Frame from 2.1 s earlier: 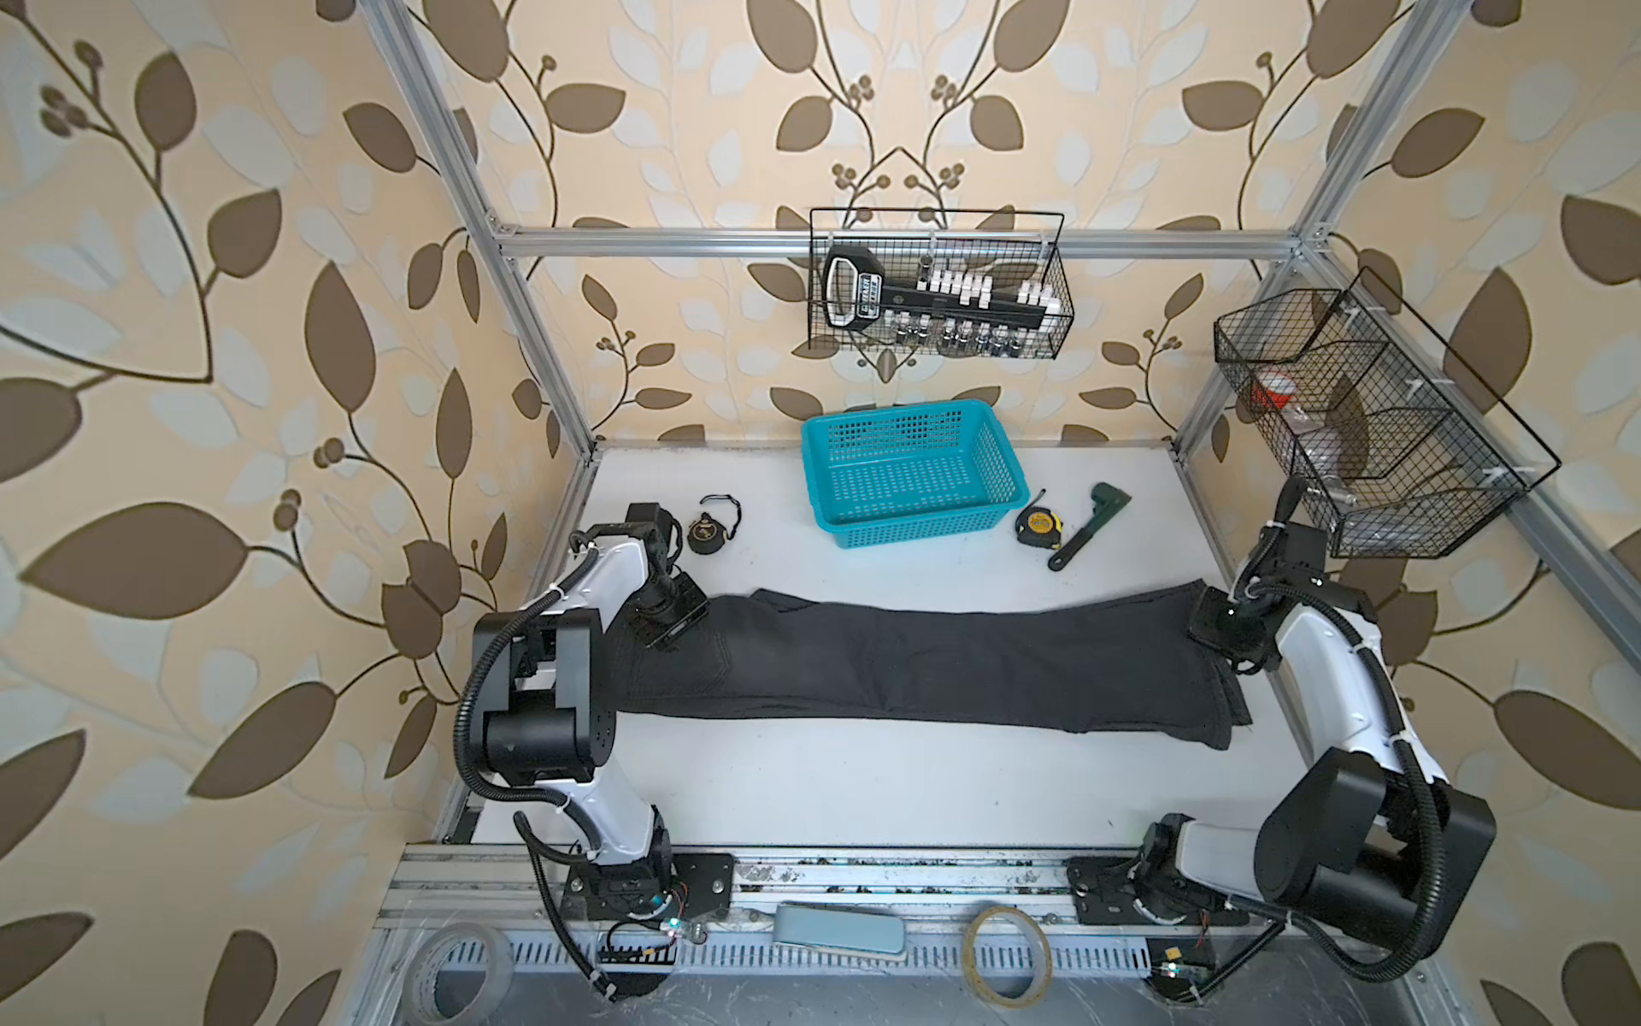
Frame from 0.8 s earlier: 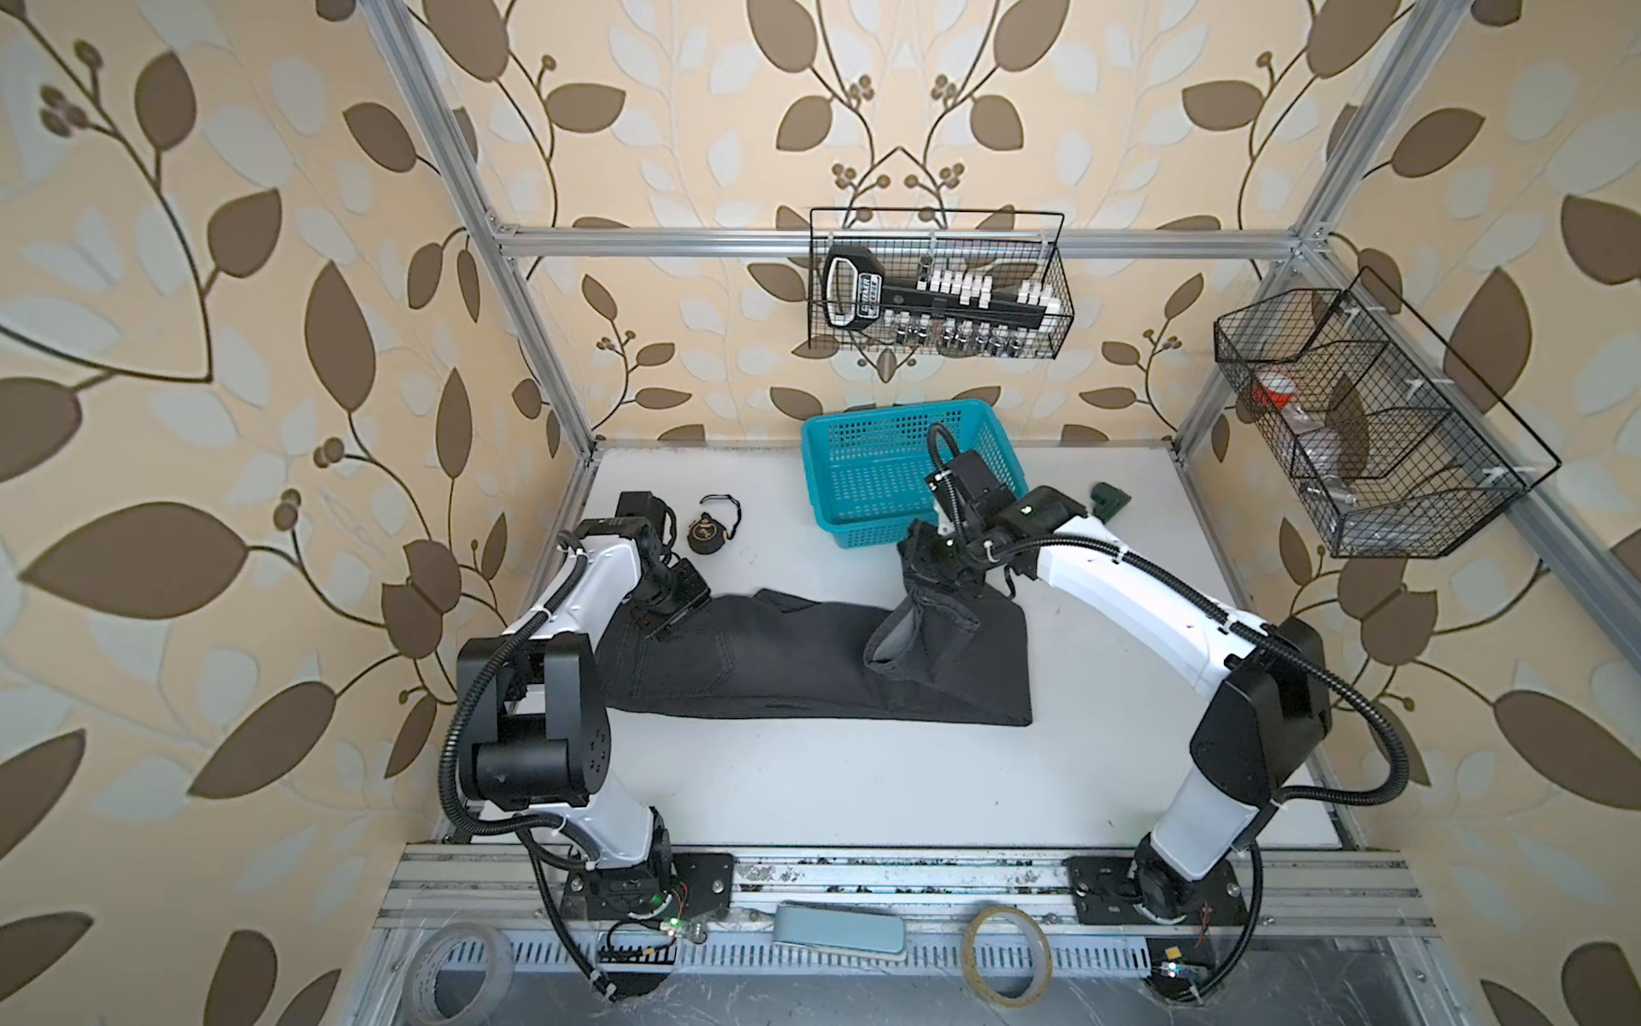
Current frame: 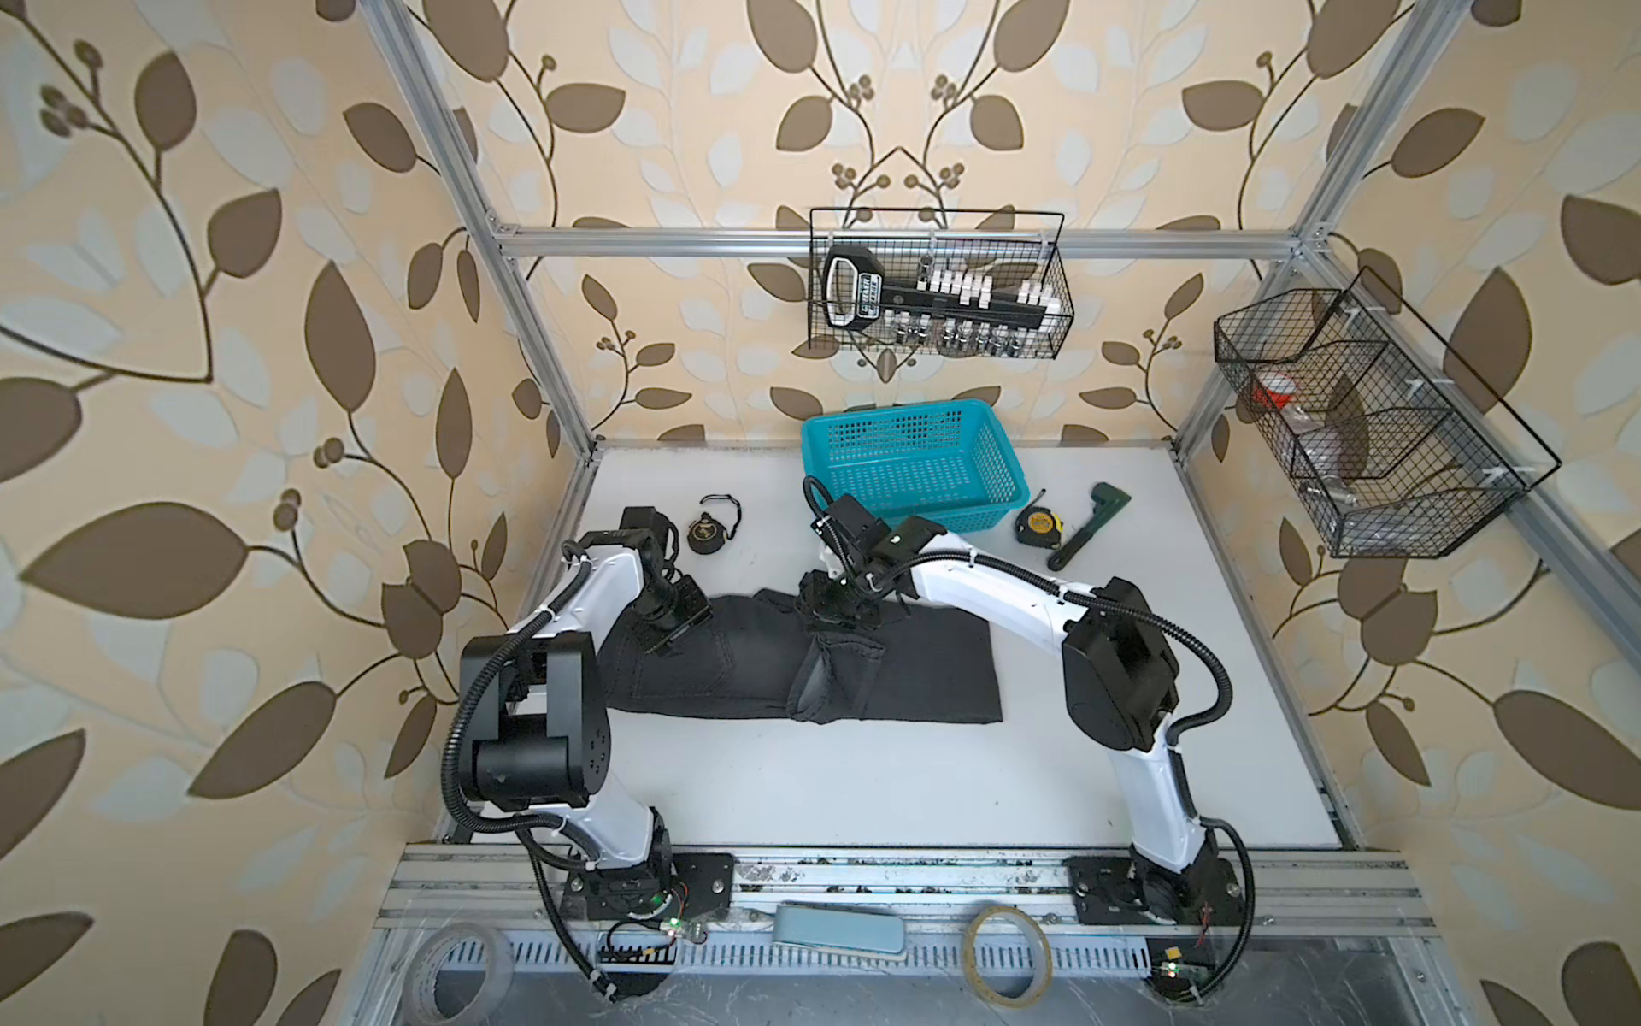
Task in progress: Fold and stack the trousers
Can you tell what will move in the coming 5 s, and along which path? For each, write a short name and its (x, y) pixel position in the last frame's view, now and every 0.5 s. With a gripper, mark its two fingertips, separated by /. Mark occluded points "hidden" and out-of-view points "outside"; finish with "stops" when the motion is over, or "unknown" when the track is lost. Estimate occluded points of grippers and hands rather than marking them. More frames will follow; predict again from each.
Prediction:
dark grey trousers: (808, 657) (805, 659) (805, 659) (805, 659) (805, 659) (805, 659) (803, 657) (844, 654) (913, 628) (859, 623) (828, 641)
left gripper: (654, 649)/(705, 613) (656, 652)/(705, 616) (703, 639)/(749, 603) (800, 639)/(844, 610) (767, 695)/(820, 682) (754, 685)/(810, 669) (705, 642)/(759, 614) (680, 616)/(733, 590) (677, 641)/(721, 613) (682, 662)/(723, 631) (682, 662)/(723, 631)
right gripper: (805, 595)/(813, 608) (792, 595)/(803, 608) (892, 616)/(900, 639) (982, 649)/(977, 680) (967, 652)/(967, 680) (964, 652)/(961, 677) (973, 662)/(972, 679) (1033, 636)/(1036, 649) (1077, 564)/(1082, 580) (920, 534)/(926, 546) (787, 593)/(795, 605)

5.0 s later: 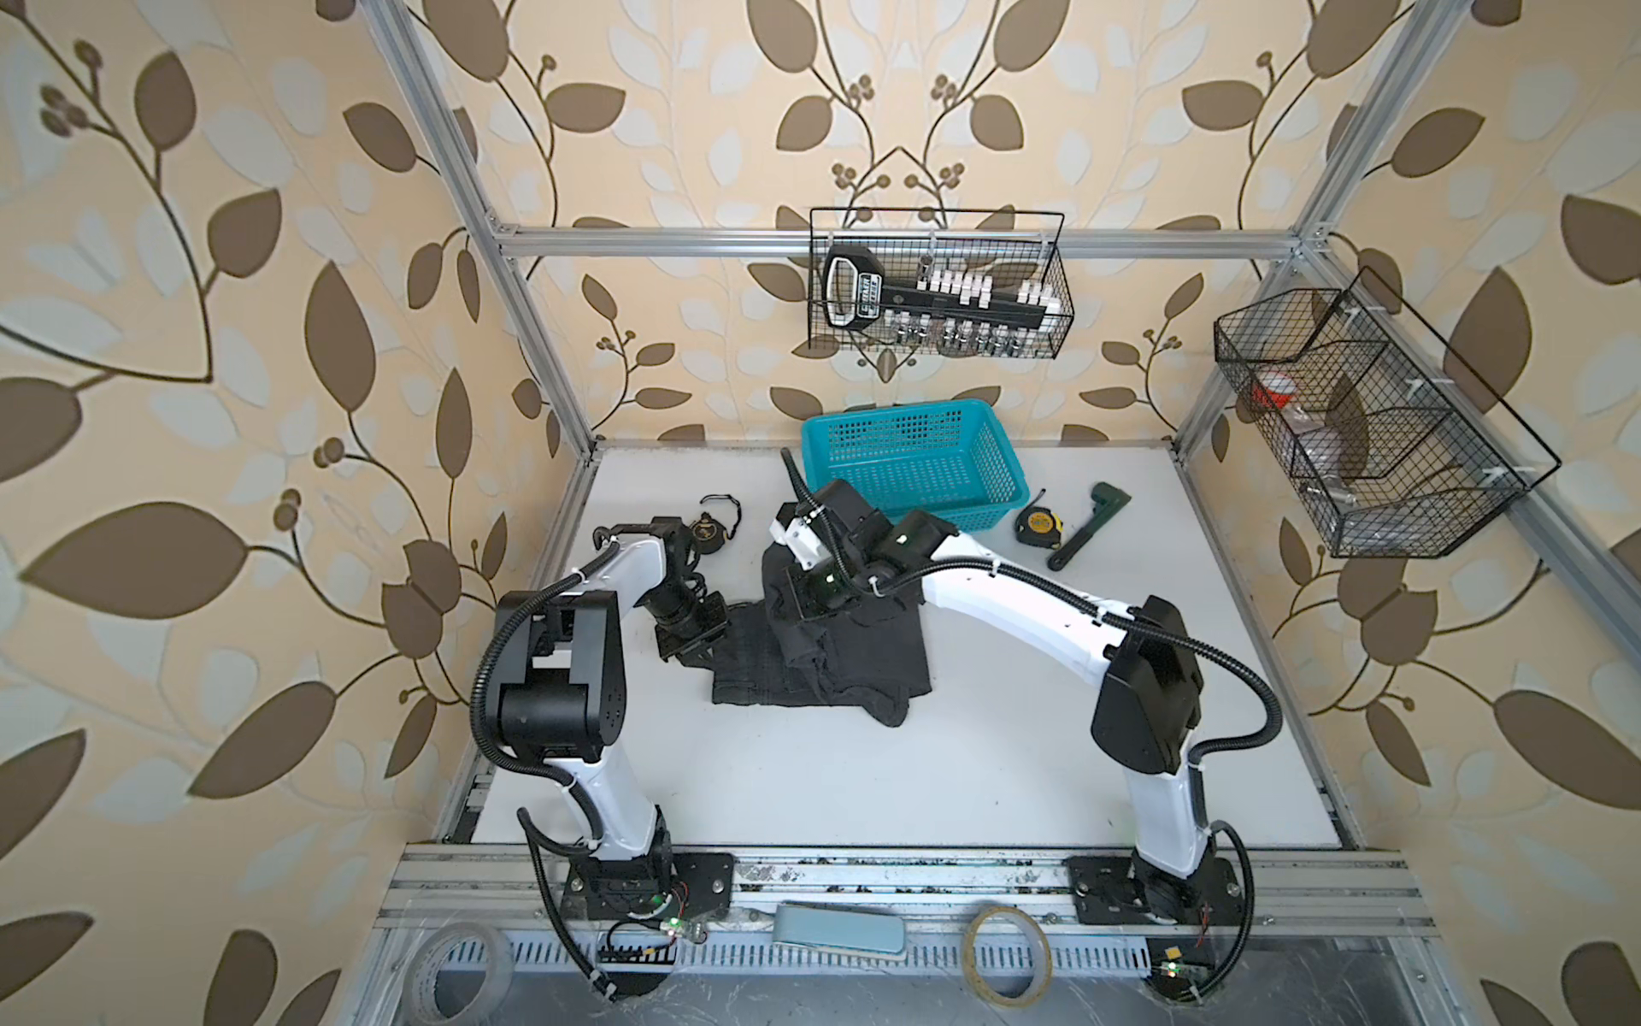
left gripper: (682, 662)/(723, 631) (656, 653)/(701, 625) (649, 631)/(695, 608) (687, 644)/(731, 613) (687, 657)/(733, 628) (684, 650)/(730, 617) (682, 654)/(728, 620) (682, 667)/(731, 634) stops
right gripper: (787, 593)/(795, 605) (749, 615)/(762, 635) (790, 582)/(808, 603) (872, 667)/(882, 695) (890, 682)/(900, 713) (875, 694)/(898, 719) (861, 700)/(891, 725) (864, 713)/(903, 739) (862, 707)/(901, 729) (867, 700)/(905, 717) (867, 695)/(905, 711)

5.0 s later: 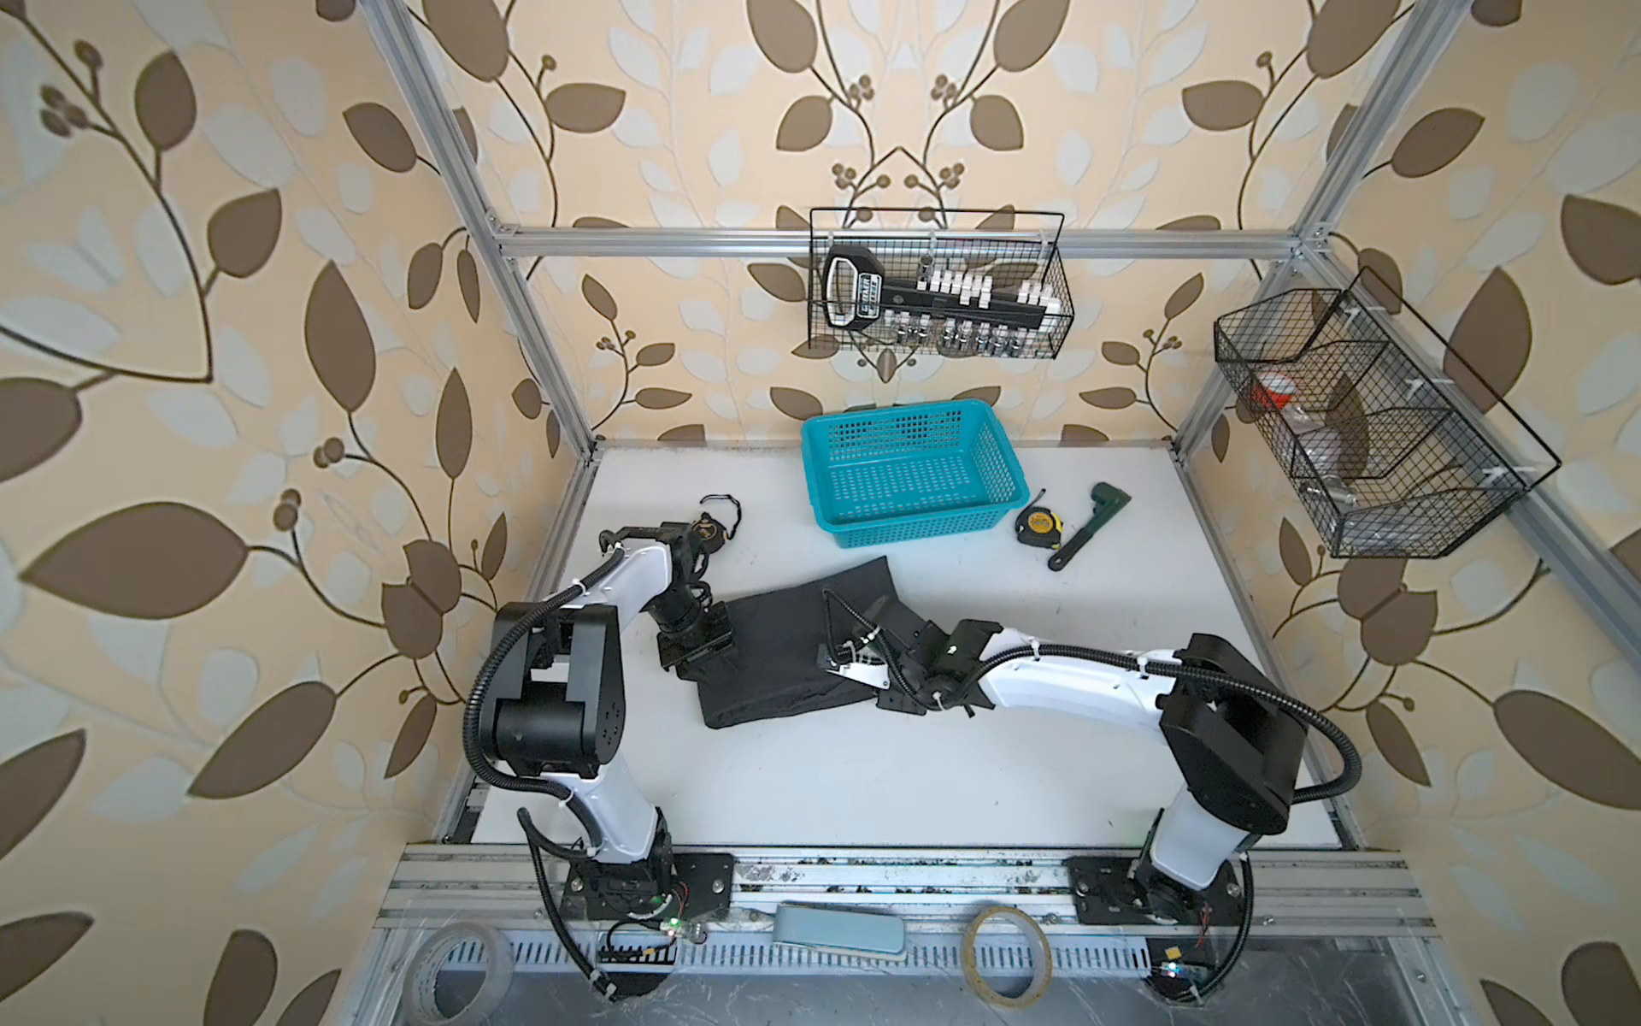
dark grey trousers: (803, 644) (805, 644) (807, 640) (871, 629) (892, 626) (892, 626) (891, 627) (890, 628) (810, 628) (746, 628) (746, 628)
left gripper: (682, 672)/(731, 639) (682, 674)/(731, 641) (682, 668)/(731, 635) (690, 634)/(740, 609) (692, 606)/(747, 580) (749, 598)/(801, 572) (795, 620)/(846, 603) (833, 649)/(885, 641) (752, 628)/(803, 623) (698, 612)/(747, 607) (751, 618)/(790, 603)
right gripper: (867, 695)/(905, 711) (864, 706)/(898, 722) (872, 698)/(895, 711) (924, 691)/(954, 708) (952, 682)/(986, 702) (971, 629)/(996, 656) (982, 613)/(1005, 644) stops

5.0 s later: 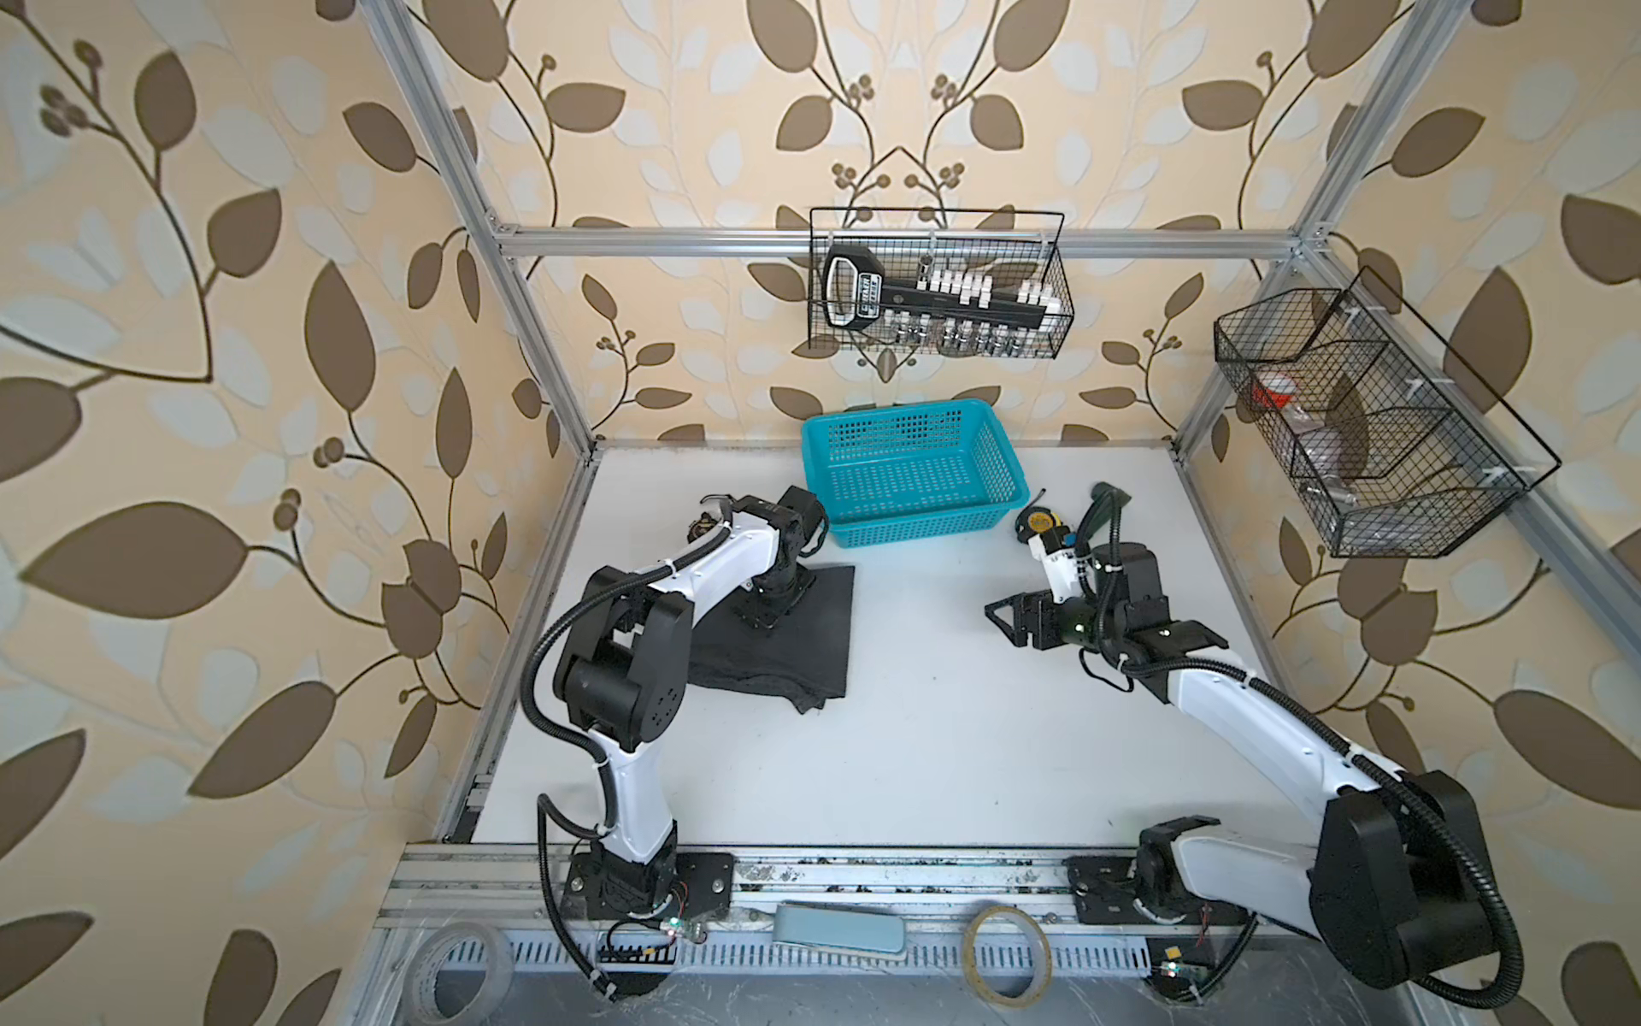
dark grey trousers: (746, 628) (735, 652) (694, 663) (669, 663) (669, 658) (667, 652) (641, 605) (633, 551) (649, 534) stops
left gripper: (751, 618)/(790, 603) (730, 644)/(779, 631) (695, 643)/(740, 644) (669, 636)/(710, 641) (654, 620)/(698, 604) (642, 642)/(685, 622) (620, 593)/(661, 577) (615, 544)/(654, 534) (633, 526)/(667, 521) (631, 539)/(668, 533) (624, 588)/(663, 579)
right gripper: (985, 608)/(1015, 644) (985, 604)/(1015, 642) (987, 605)/(1017, 643) (986, 605)/(1017, 644) (982, 605)/(1015, 644) (980, 603)/(1015, 644) (980, 603)/(1015, 644) (982, 610)/(1015, 649) (980, 608)/(1015, 646) (995, 598)/(1024, 637) (1065, 589)/(1067, 629)

